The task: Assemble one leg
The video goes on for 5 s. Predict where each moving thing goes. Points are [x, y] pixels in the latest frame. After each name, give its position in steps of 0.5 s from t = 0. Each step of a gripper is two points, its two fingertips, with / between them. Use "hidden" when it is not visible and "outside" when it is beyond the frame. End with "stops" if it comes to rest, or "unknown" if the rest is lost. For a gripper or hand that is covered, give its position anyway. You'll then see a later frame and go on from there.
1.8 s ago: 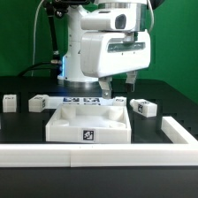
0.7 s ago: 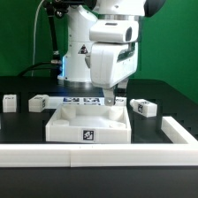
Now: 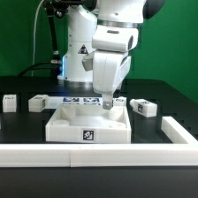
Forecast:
white square tabletop: [89, 123] [89, 123] [89, 123] [89, 123] [89, 123] [89, 123] [89, 123] [110, 129] [131, 133] stops
gripper: [108, 108]/[114, 99] [106, 107]/[106, 98] [105, 108]/[105, 99] [98, 117]/[99, 108] [98, 117]/[99, 110] [99, 114]/[99, 113] [98, 114]/[99, 113] [110, 119]/[110, 118] [128, 123]/[127, 122] [129, 125]/[126, 121] [130, 128]/[125, 119]

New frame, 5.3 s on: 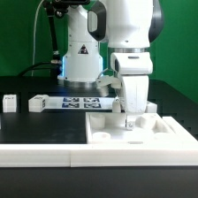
gripper: [130, 127]/[125, 118] [132, 103]/[130, 98] [127, 105]/[134, 100] [139, 104]/[157, 100] [140, 104]/[164, 100] [144, 103]/[166, 99] [143, 102]/[165, 97] [139, 106]/[160, 103] [138, 111]/[159, 107] [143, 110]/[152, 109] [143, 110]/[152, 109]

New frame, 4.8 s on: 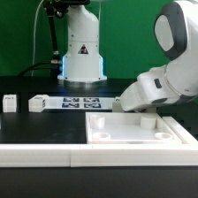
white table leg with tags: [144, 108] [146, 102] [147, 95] [149, 89] [157, 81] [162, 85] [167, 88] [165, 92] [161, 98] [162, 99] [165, 100]
gripper: [143, 110]/[152, 109] [144, 96]/[154, 95] [144, 84]/[154, 83] [147, 89]/[158, 87] [155, 76]/[167, 75] [159, 80]/[170, 79] [163, 80]/[175, 79] [160, 81]/[173, 80] [154, 91]/[168, 90] [154, 92]/[168, 91] [158, 90]/[173, 89]

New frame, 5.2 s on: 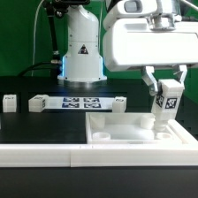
white table leg with tags: [167, 104] [170, 112] [169, 116] [166, 116] stops
gripper: [160, 94]/[175, 93] [167, 107]/[181, 105] [163, 107]/[177, 106] [156, 108]/[183, 106] [154, 108]/[184, 106] [155, 92]/[186, 90] [155, 94]/[185, 93] [153, 96]/[184, 94] [153, 101]/[183, 96] [152, 103]/[183, 98] [161, 102]/[175, 99]

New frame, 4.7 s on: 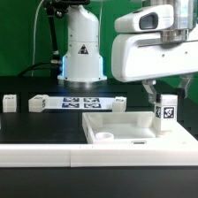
gripper: [155, 103]/[181, 98] [161, 102]/[175, 99] [161, 101]/[177, 100] [159, 101]/[175, 102] [158, 101]/[173, 103] [151, 101]/[184, 104] [154, 102]/[192, 102] [155, 105]/[188, 101] [153, 110]/[178, 104] [160, 108]/[172, 105] [159, 108]/[174, 106]

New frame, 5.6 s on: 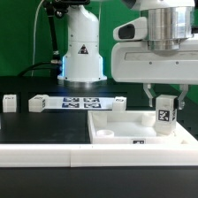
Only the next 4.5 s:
gripper: [159, 107]/[175, 108] [160, 107]/[174, 109] [151, 106]/[187, 108] [150, 109]/[186, 107] [155, 109]/[184, 106] [161, 109]/[177, 107] [162, 109]/[176, 107] [160, 108]/[177, 109] [160, 108]/[175, 110] [156, 107]/[179, 111]

